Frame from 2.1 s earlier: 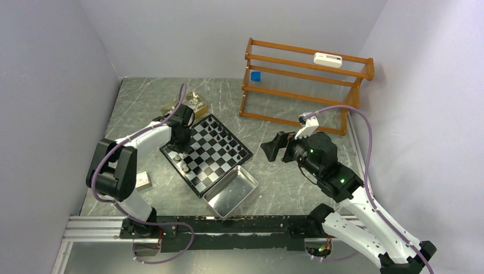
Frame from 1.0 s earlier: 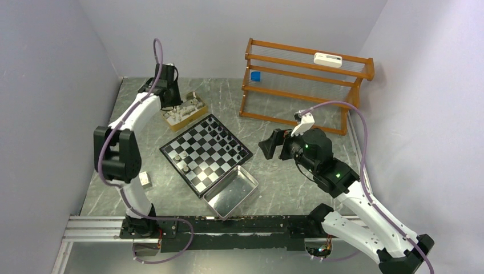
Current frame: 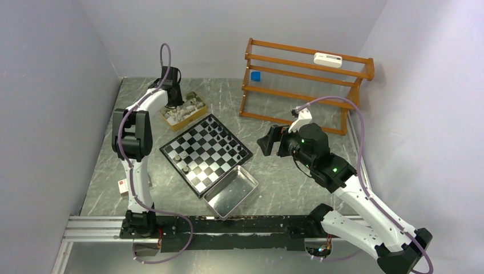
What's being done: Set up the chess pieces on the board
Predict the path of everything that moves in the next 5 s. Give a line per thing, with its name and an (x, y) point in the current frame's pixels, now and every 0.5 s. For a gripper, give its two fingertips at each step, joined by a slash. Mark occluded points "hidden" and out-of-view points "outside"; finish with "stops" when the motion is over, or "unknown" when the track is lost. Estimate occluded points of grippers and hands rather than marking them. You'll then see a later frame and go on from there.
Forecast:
white chess pawn: (177, 112) (177, 112) (177, 112) (175, 108) (172, 106) hidden hidden (178, 148) stops
robot's left gripper: (177, 105)/(180, 105) (178, 110)/(181, 110) (179, 109)/(180, 109) (178, 106)/(179, 105) (175, 104)/(176, 104) (172, 127)/(173, 126) (175, 141)/(177, 141) (179, 143)/(180, 143) (180, 149)/(181, 149) stops

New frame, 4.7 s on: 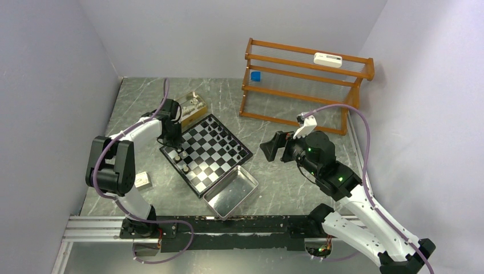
robot's left gripper: (179, 148)/(181, 148) (178, 149)/(181, 149) (177, 140)/(182, 140) (175, 121)/(181, 121) (184, 95)/(187, 95) (191, 95)/(195, 95) (195, 97)/(199, 98) (196, 98)/(200, 100) (197, 100)/(199, 101) (197, 99)/(198, 99) (196, 92)/(197, 92)

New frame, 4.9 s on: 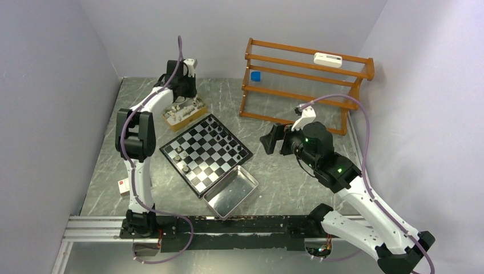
robot's left gripper: (196, 93)/(197, 93) (186, 89)/(188, 89) (173, 116)/(175, 116) (166, 131)/(168, 130) (166, 142)/(168, 142) (167, 145)/(168, 145) (167, 146)/(169, 145) (167, 145)/(169, 144) (167, 144)/(169, 144) (167, 143)/(169, 143) (173, 125)/(174, 124)
robot's right gripper: (261, 138)/(282, 135) (260, 139)/(281, 136) (259, 141)/(280, 137) (261, 142)/(281, 137) (262, 144)/(282, 140) (264, 145)/(283, 140) (265, 145)/(285, 140) (265, 145)/(284, 140) (266, 145)/(286, 140) (266, 145)/(286, 140) (253, 143)/(271, 139)

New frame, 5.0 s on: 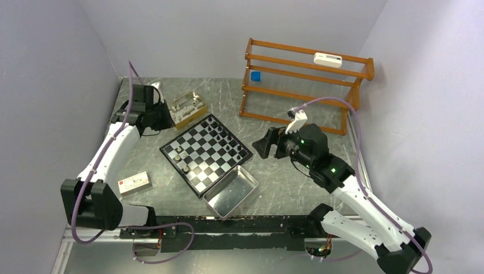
robot's left gripper: (172, 125)/(174, 125) (191, 128)/(192, 127) (197, 133)/(198, 133) (199, 134)/(200, 134) (200, 137)/(201, 137) (196, 136)/(197, 136) (174, 133)/(175, 132) (168, 141)/(170, 140) (167, 144)/(168, 143) stops
robot's right gripper: (253, 144)/(271, 140) (216, 139)/(231, 131) (190, 139)/(202, 128) (194, 137)/(201, 129) (197, 140)/(204, 132) (200, 144)/(214, 128) (222, 145)/(239, 129) (236, 147)/(254, 131) stops

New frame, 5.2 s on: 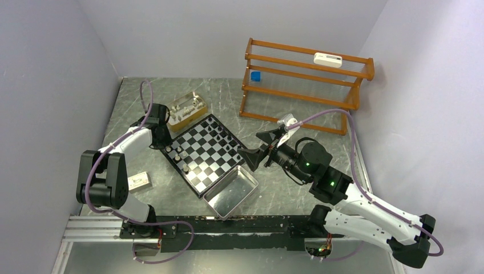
robot's left gripper: (165, 146)/(168, 145) (166, 146)/(168, 145) (167, 145)/(168, 144) (164, 145)/(170, 143) (168, 110)/(172, 109) (177, 106)/(180, 106) stops
robot's right gripper: (238, 149)/(256, 133) (237, 149)/(255, 134) (237, 149)/(255, 134) (238, 150)/(256, 135) (237, 151)/(255, 138) (232, 147)/(250, 135) (229, 144)/(248, 132) (230, 144)/(249, 131) stops

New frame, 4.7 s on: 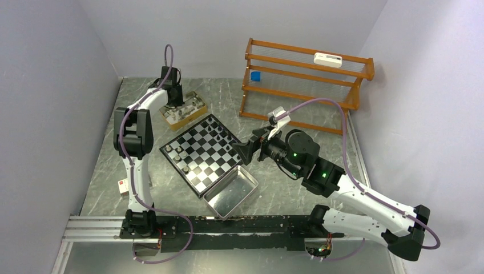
white chess pawn: (178, 108) hidden hidden hidden (172, 142) stops
robot's left gripper: (179, 105)/(180, 105) (176, 105)/(177, 105) (170, 124)/(171, 124) (170, 137)/(172, 137) (172, 140)/(173, 140) stops

